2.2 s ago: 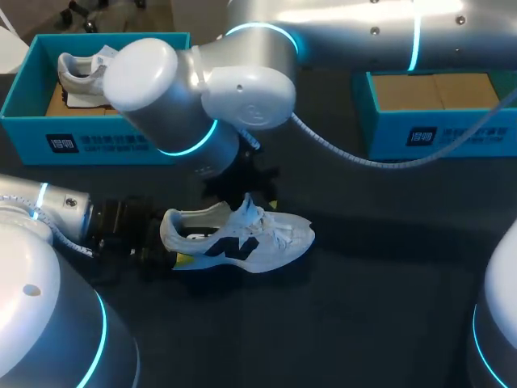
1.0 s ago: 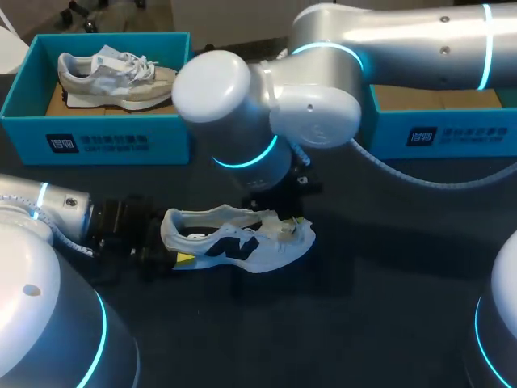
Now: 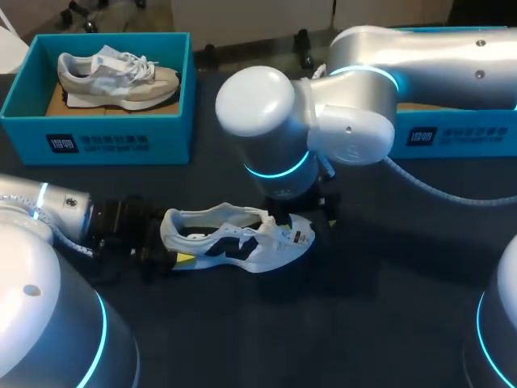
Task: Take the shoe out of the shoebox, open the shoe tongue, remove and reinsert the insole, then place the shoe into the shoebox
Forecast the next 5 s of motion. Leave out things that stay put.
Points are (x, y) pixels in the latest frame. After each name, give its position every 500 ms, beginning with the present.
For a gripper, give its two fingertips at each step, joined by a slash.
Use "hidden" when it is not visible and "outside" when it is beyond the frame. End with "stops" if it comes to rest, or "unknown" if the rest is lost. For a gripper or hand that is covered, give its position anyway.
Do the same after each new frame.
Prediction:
robot's right gripper: (293, 226)/(328, 222) (271, 204)/(314, 197) (239, 189)/(271, 177) (229, 196)/(230, 195) (230, 197)/(230, 197) (238, 200)/(238, 200) (224, 204)/(224, 204) (220, 207)/(220, 207) (224, 217)/(224, 217) (224, 224)/(224, 224) (232, 236)/(232, 236)

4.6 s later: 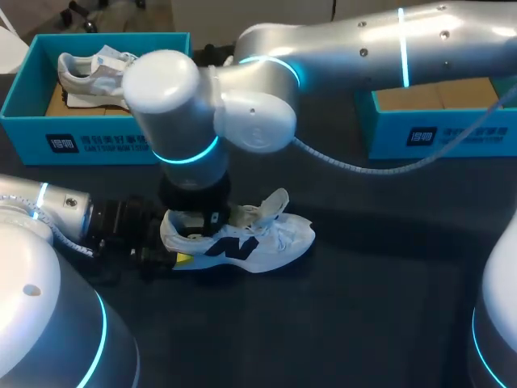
black insole: (238, 242) (238, 242) (238, 242) (238, 243) (239, 243) (240, 243) (241, 241) (242, 235) (242, 228) (236, 224) (229, 222)
robot's right gripper: (226, 228)/(226, 228) (233, 235)/(233, 235) (228, 240)/(230, 225) (225, 247)/(228, 232) (225, 245)/(225, 243) (229, 248)/(230, 246) (232, 237)/(232, 236) (237, 229)/(237, 228) (244, 218)/(244, 217) (230, 213)/(230, 213) (227, 207)/(227, 207)

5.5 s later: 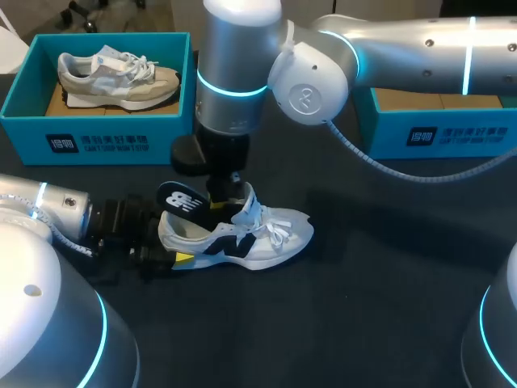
black insole: (221, 219) (220, 219) (220, 219) (220, 219) (220, 219) (220, 219) (220, 219) (220, 219) (216, 215) (207, 192) (201, 158)
robot's right gripper: (216, 207)/(215, 206) (209, 208)/(208, 203) (212, 208)/(209, 181) (214, 211)/(210, 179) (208, 205)/(210, 177) (202, 204)/(206, 181) (197, 209)/(199, 197) (195, 216)/(196, 206) (194, 210)/(194, 210) (182, 174)/(182, 173) (174, 127)/(175, 126)

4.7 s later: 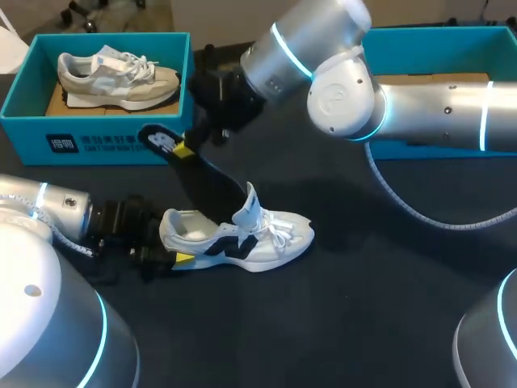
black insole: (202, 179) (200, 145) (205, 133) (205, 129) (209, 123) (232, 104) (254, 84) (262, 95) (269, 105) (302, 105) (325, 128)
robot's right gripper: (177, 153)/(177, 152) (174, 111)/(174, 110) (185, 109)/(185, 108) (185, 109)/(185, 108) (188, 101)/(188, 100) (214, 75)/(214, 75) (243, 53)/(243, 53) (255, 65)/(255, 65) (257, 67)/(257, 67) (292, 51)/(292, 52) (306, 82)/(306, 82)

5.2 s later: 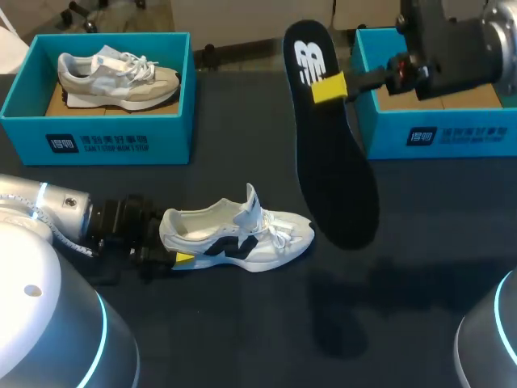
black insole: (332, 143) (333, 162) (328, 163) (329, 157) (330, 150) stops
robot's left gripper: (195, 226)/(193, 257) (195, 226)/(193, 257) (195, 226)/(193, 257) (195, 226)/(193, 257) (195, 226)/(193, 257) (195, 226)/(193, 257) (193, 222)/(192, 257) (184, 215)/(180, 253) (181, 210)/(176, 248) (181, 205)/(177, 244) (187, 200)/(183, 239)
robot's right gripper: (314, 97)/(314, 98) (319, 115)/(319, 116) (319, 113)/(319, 113) (324, 106)/(325, 106) (324, 98)/(324, 98) stops

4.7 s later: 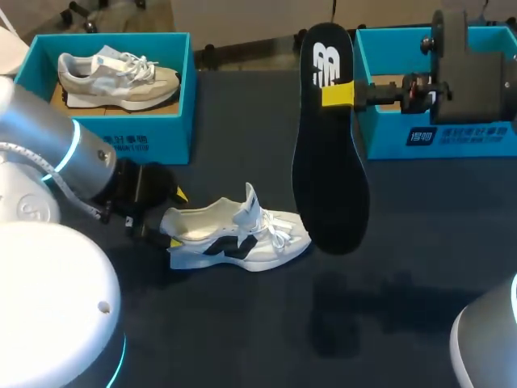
robot's left gripper: (182, 204)/(178, 243) (190, 199)/(186, 239) (188, 197)/(185, 236) (189, 197)/(187, 236) (189, 197)/(187, 236) (189, 197)/(187, 236) (199, 185)/(197, 225) (218, 182)/(218, 219) (221, 191)/(222, 226) (222, 210)/(222, 223) (224, 206)/(224, 208)

